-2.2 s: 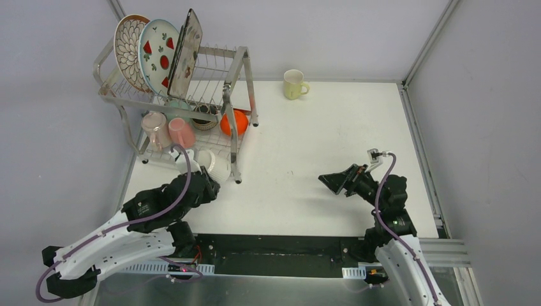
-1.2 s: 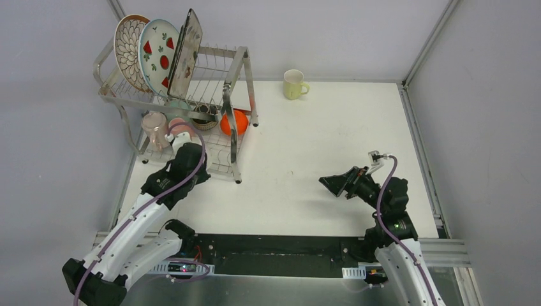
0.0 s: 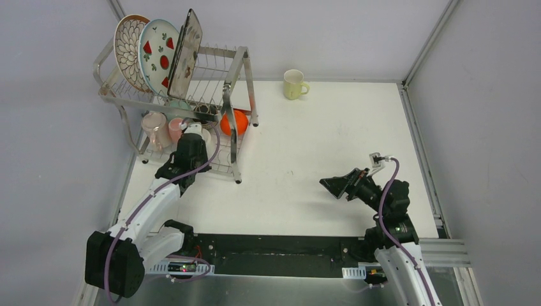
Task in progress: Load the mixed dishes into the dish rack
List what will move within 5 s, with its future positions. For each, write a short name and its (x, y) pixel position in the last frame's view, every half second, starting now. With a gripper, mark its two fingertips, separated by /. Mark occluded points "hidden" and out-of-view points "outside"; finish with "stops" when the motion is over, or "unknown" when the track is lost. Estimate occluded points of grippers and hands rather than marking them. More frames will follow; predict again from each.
yellow-green mug: (294, 85) (294, 85) (294, 85) (294, 85) (294, 85) (294, 85) (294, 85) (294, 85) (293, 83) (292, 101) (290, 129)
robot's left gripper: (202, 160)/(205, 160) (202, 157)/(205, 157) (199, 152)/(205, 151) (193, 152)/(212, 150) (189, 167)/(212, 159) (190, 176)/(211, 165) (195, 172)/(216, 166) (194, 167)/(216, 164) stops
robot's right gripper: (321, 179)/(331, 178) (321, 179)/(331, 179) (321, 179)/(331, 179) (320, 178)/(331, 182) (322, 163)/(335, 167) (318, 128)/(336, 127) (309, 104)/(320, 103) (304, 95)/(314, 92) (297, 90)/(302, 87) (300, 103)/(302, 102) (294, 139)/(296, 137)

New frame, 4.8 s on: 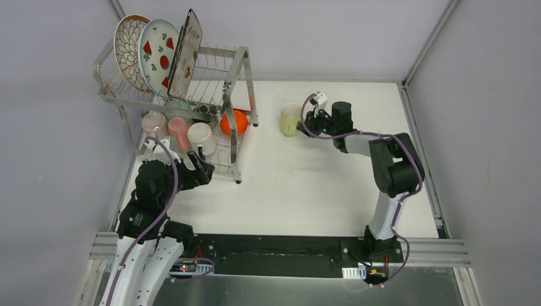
yellow-green mug: (292, 119) (287, 150) (288, 168) (289, 174) (289, 174) (288, 175) (287, 176) (284, 176) (275, 162) (262, 157) (239, 151)
robot's left gripper: (191, 169)/(213, 165) (192, 169)/(214, 165) (193, 170)/(214, 166) (193, 170)/(214, 166) (193, 170)/(214, 166) (193, 170)/(214, 166) (199, 171)/(219, 168) (211, 172)/(229, 172) (227, 170)/(238, 174) (233, 165)/(238, 169) (233, 164)/(234, 170)
robot's right gripper: (297, 126)/(299, 124) (292, 158)/(294, 156) (294, 179)/(298, 176) (298, 178)/(310, 170) (295, 167)/(307, 157) (292, 170)/(299, 163) (294, 164)/(294, 163) (294, 166)/(294, 166) (291, 156)/(292, 156) (277, 152)/(277, 152) (254, 139)/(254, 139)

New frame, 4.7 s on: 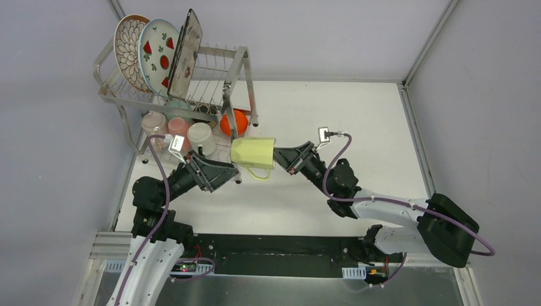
yellow-green mug: (253, 154) (228, 148) (217, 147) (215, 147) (215, 149) (208, 153) (204, 158) (203, 159) (206, 157) (209, 156) (212, 157)
robot's left gripper: (233, 164)/(236, 168) (233, 164)/(233, 170) (233, 165)/(232, 169) (232, 165)/(232, 166) (231, 167)/(231, 168) (225, 169)/(226, 169) (210, 175)/(212, 174) (205, 178)/(208, 177) (206, 172)/(209, 172) stops
robot's right gripper: (267, 147)/(267, 147) (242, 140)/(242, 140) (229, 139)/(229, 139) (228, 139)/(228, 139) (233, 140)/(232, 140) (248, 138)/(248, 139) (261, 144)/(264, 143) (280, 149)/(287, 143) (280, 153)/(290, 147) (285, 153)/(294, 146) (285, 153)/(295, 146)

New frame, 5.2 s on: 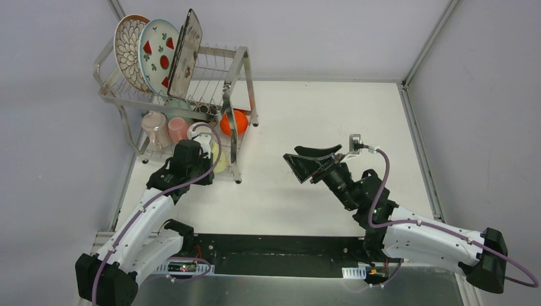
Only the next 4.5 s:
yellow-green mug: (215, 158) (219, 154) (220, 148) (221, 143) stops
robot's left gripper: (210, 174)/(213, 174) (213, 170)/(216, 171) (215, 165)/(218, 166) (216, 157)/(221, 158) (215, 158)/(222, 159) (209, 161)/(221, 162) (206, 161)/(228, 169) (204, 163)/(224, 175) stops
robot's right gripper: (285, 154)/(295, 147) (287, 154)/(297, 148) (288, 154)/(297, 148) (289, 154)/(298, 148) (288, 155)/(298, 149) (296, 162)/(311, 160) (323, 169)/(345, 166) (328, 177)/(348, 169) stops

